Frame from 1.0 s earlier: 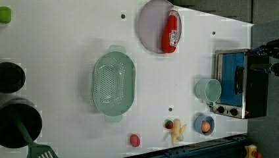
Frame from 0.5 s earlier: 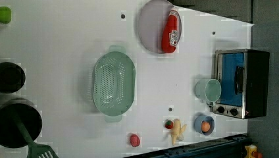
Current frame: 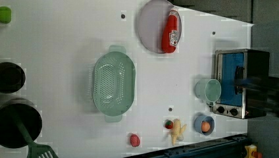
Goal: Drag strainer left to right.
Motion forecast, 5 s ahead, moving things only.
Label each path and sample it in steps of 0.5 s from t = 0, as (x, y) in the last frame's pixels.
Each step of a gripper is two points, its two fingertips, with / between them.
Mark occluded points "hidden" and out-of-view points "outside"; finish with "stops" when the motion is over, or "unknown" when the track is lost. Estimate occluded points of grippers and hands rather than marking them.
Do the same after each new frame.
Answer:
green oval strainer: (114, 83) (114, 83) (114, 83) (114, 83) (120, 85) (128, 86) (139, 87) (156, 86) (171, 86) (180, 85) (189, 84)
black robot gripper: (234, 82)/(240, 102) (137, 91)/(154, 111) (126, 84)/(138, 104) (115, 76)/(121, 97) (122, 76)/(126, 96) (134, 77)/(136, 97) (145, 77)/(147, 97) (157, 77)/(159, 95) (169, 76)/(171, 94) (178, 76)/(180, 94) (187, 76)/(190, 93)

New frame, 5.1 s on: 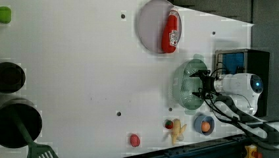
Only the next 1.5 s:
black robot gripper: (190, 76)/(192, 93) (217, 80)/(221, 99) (244, 83)/(250, 105) (269, 86)/(276, 110)

